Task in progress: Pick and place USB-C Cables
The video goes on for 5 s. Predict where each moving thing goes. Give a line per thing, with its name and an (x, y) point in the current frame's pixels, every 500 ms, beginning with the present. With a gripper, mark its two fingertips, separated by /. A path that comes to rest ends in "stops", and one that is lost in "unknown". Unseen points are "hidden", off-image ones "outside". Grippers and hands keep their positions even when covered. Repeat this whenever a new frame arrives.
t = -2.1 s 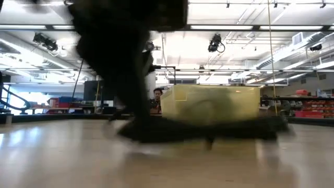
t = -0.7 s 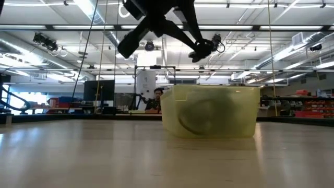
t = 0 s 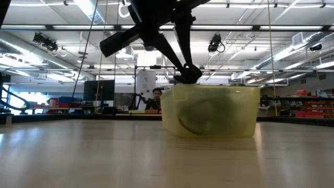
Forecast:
bundled black USB-C cable: (189, 75) (192, 94) (197, 93) (201, 92) stops
robot's left gripper: (189, 71)/(191, 69) (190, 91)/(193, 90) (195, 89)/(208, 82) (192, 63)/(204, 56) (178, 13)/(187, 7) outside outside outside outside outside outside
robot's right gripper: outside outside outside outside outside (244, 6)/(242, 14) (234, 67)/(236, 71) (214, 87)/(219, 91) (214, 89)/(221, 92) (214, 92)/(221, 94) (212, 104)/(222, 107)

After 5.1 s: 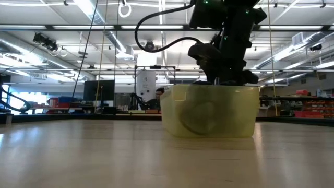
bundled black USB-C cable: (200, 92) (208, 94) (190, 86) (183, 78) (175, 83) (168, 95) (165, 97) stops
translucent yellow plastic bin: (209, 111) (229, 112) (202, 103) (192, 94) (184, 97) (180, 108) (177, 111) stops
robot's right gripper: (210, 103)/(219, 106) (213, 104)/(213, 105) (188, 93)/(188, 93) (172, 72)/(172, 72) (160, 93)/(160, 93) (153, 105)/(153, 105) (157, 106)/(157, 106) (155, 105)/(155, 105) (153, 92)/(154, 94) (179, 19)/(179, 23) outside

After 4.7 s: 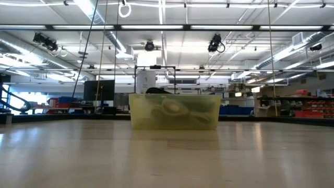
robot's left gripper: outside outside outside (45, 11)/(45, 10) (32, 16)/(30, 14) (58, 4)/(57, 3) (65, 3)/(64, 2) outside outside outside (68, 1)/outside

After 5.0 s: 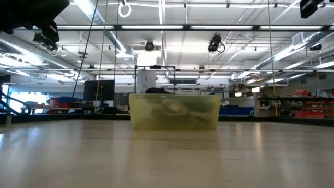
robot's left gripper: (68, 1)/outside outside (70, 5)/(68, 3) (72, 16)/(71, 14) (74, 19)/(73, 17) (73, 20)/(72, 19) (67, 27)/(66, 26) (67, 25)/(66, 23) (73, 32)/(73, 32) (72, 33)/(71, 33) (69, 41)/(68, 40)
robot's right gripper: outside (267, 14)/(266, 15) (258, 47)/(258, 48) (265, 62)/(264, 62) (262, 52)/(262, 53) (263, 39)/(262, 40) (263, 37)/(262, 38) (262, 38)/(262, 38) (260, 42)/(260, 42) (260, 48)/(260, 48) (263, 59)/(263, 59)

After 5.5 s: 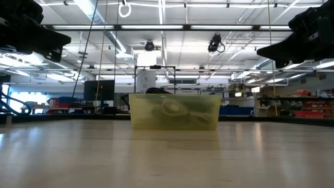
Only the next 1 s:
robot's right gripper: (256, 54)/(256, 54) (257, 60)/(257, 60) (257, 60)/(256, 61)

